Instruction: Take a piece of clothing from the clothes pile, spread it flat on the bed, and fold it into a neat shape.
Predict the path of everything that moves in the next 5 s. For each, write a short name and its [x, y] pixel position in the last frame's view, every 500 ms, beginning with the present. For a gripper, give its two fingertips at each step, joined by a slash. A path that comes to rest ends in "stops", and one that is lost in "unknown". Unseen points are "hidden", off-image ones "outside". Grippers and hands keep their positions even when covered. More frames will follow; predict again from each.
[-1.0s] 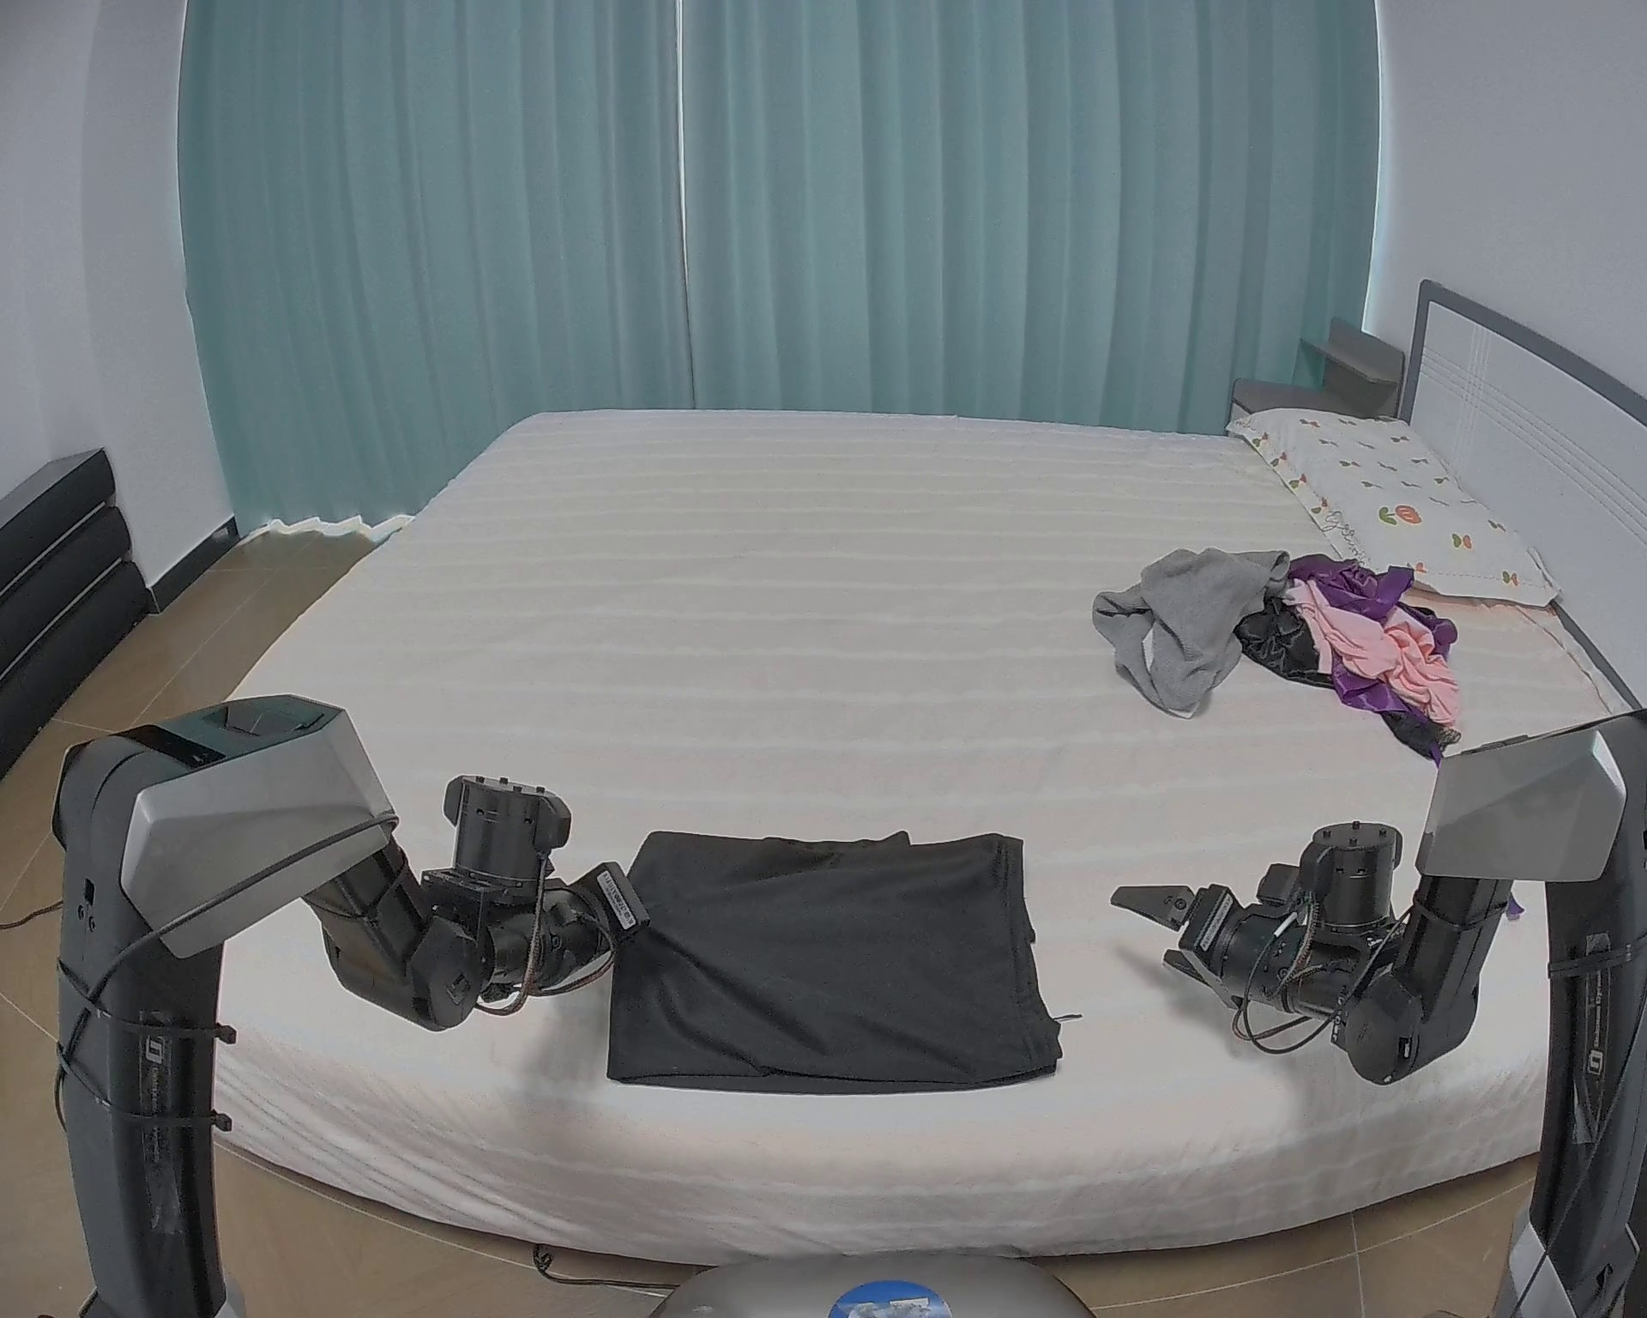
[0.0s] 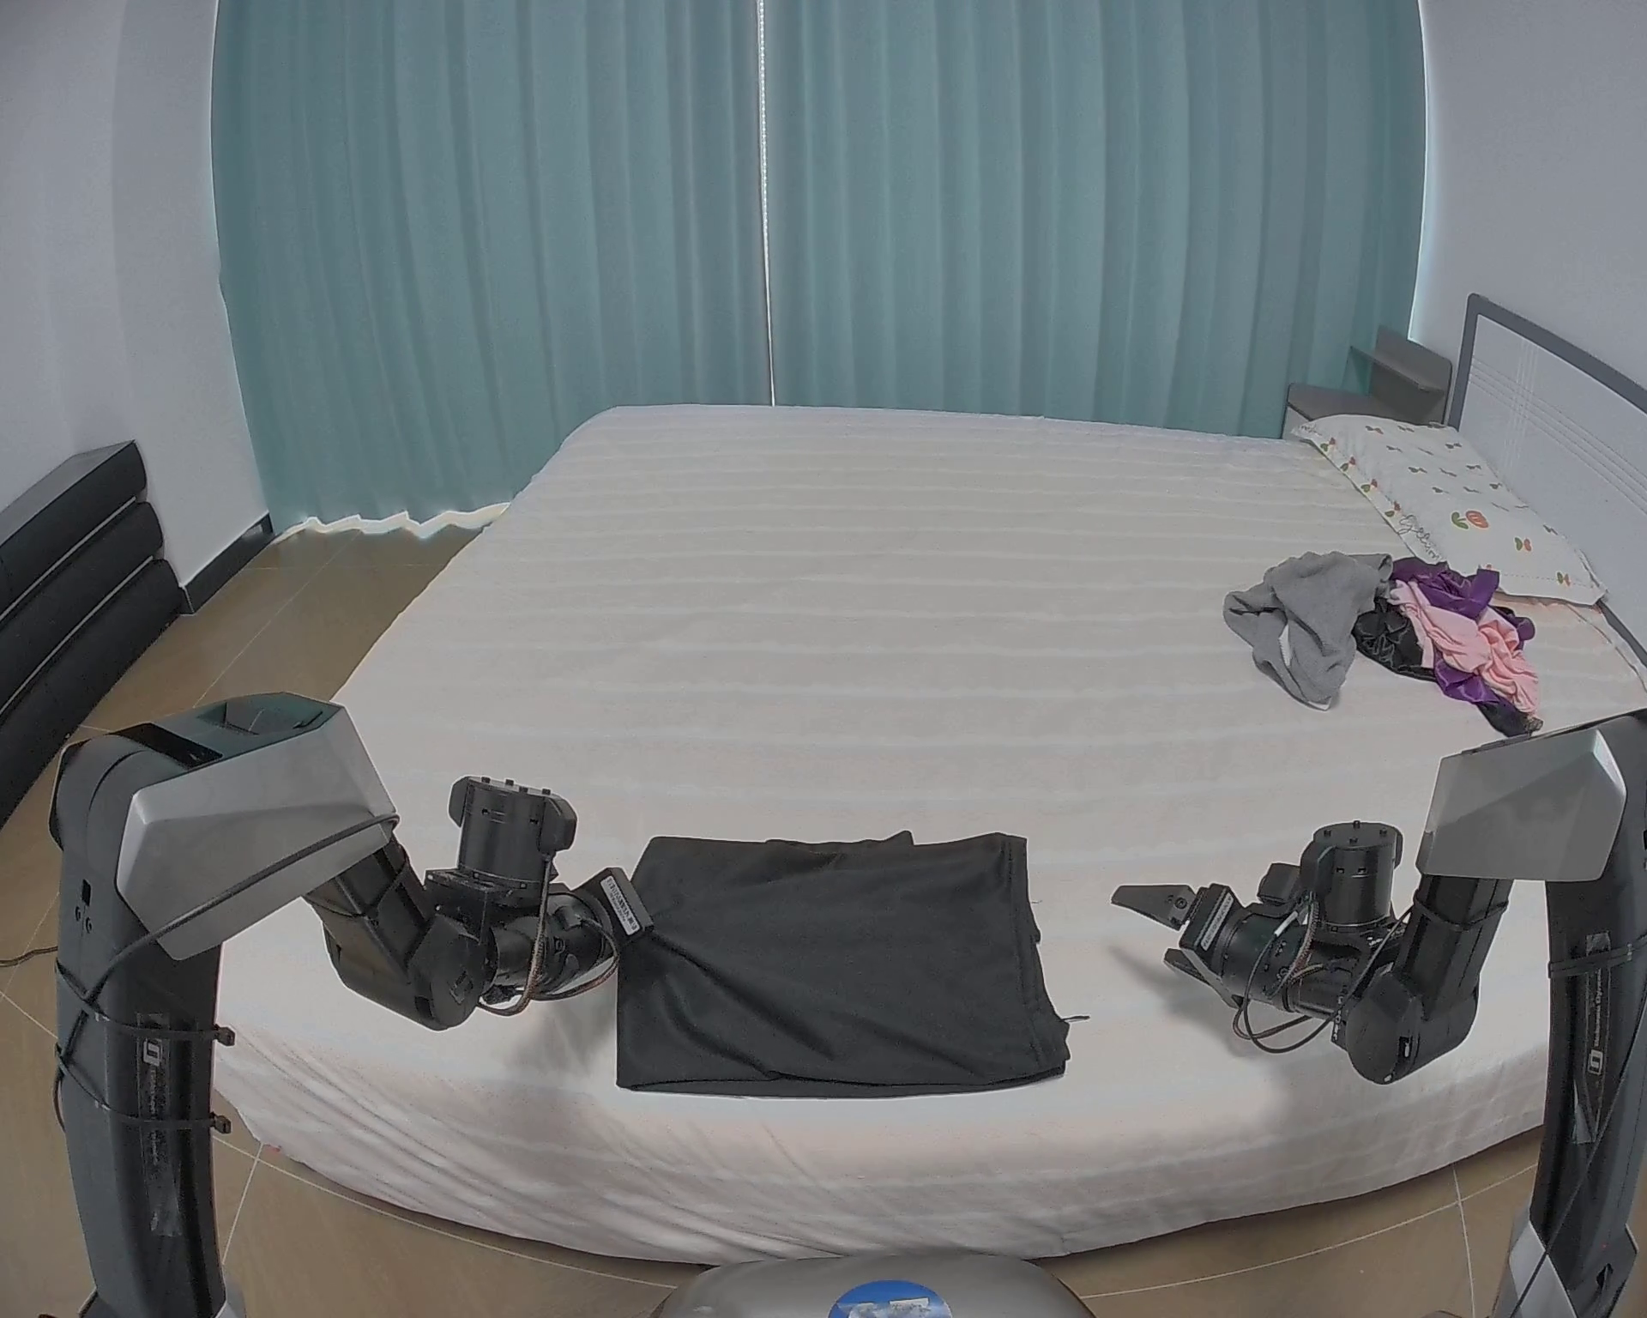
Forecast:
robot's left gripper: [628, 925]/[633, 921] [633, 933]/[643, 927] [585, 958]/[666, 894] [522, 970]/[588, 889] [418, 880]/[484, 782] [196, 769]/[275, 670] [16, 844]/[84, 781] outside/[37, 1035] outside/[48, 1058] [15, 1047]/[128, 1106] [39, 1078]/[144, 1118]
robot's right gripper: [1118, 900]/[1169, 957] [1118, 900]/[1169, 958] [1117, 904]/[1168, 962] [1116, 911]/[1168, 967] [1200, 845]/[1265, 892] [1386, 795]/[1462, 796] [1505, 971]/[1583, 922] [1638, 1055]/outside outside [1621, 1039]/outside [1562, 1092]/outside

